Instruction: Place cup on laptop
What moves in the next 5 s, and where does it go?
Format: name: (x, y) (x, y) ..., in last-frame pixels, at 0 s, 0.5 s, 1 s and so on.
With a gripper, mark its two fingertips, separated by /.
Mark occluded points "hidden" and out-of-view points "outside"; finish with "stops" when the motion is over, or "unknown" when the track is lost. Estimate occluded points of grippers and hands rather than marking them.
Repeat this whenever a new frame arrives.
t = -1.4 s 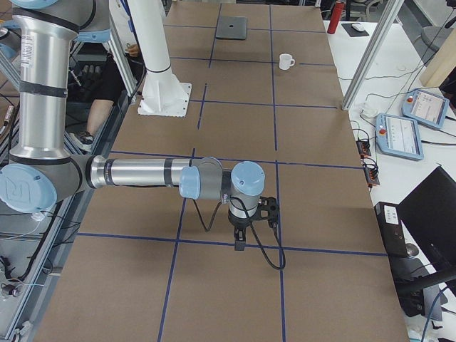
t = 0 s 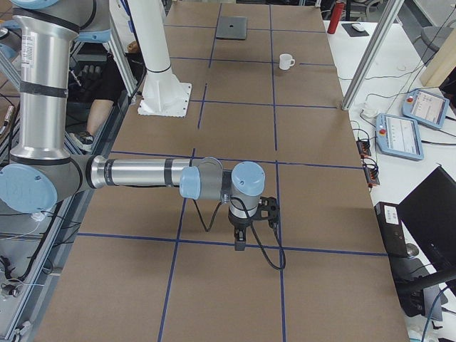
white mug: (286, 62) (286, 62) (286, 62) (286, 62) (286, 62) (286, 55) (285, 47) (284, 38) (268, 23) (252, 9) (245, 12)
right gripper: outside outside (291, 36)/(291, 33) (291, 49)/(291, 46) (291, 63)/(291, 60) (292, 58)/(292, 55) (292, 49)/(292, 47) (291, 40)/(291, 39) (275, 25)/(275, 24) (259, 12)/(259, 11) (252, 15)/(252, 13)

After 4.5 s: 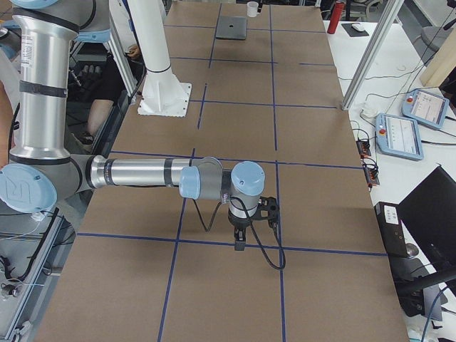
white mug: (253, 9) (246, 12) (239, 14) (234, 17) stops
right gripper: (259, 12)/(259, 11) (252, 14)/(252, 13) (245, 17)/(245, 15) (240, 20)/(240, 19) (238, 24)/(238, 21) outside outside outside outside outside outside

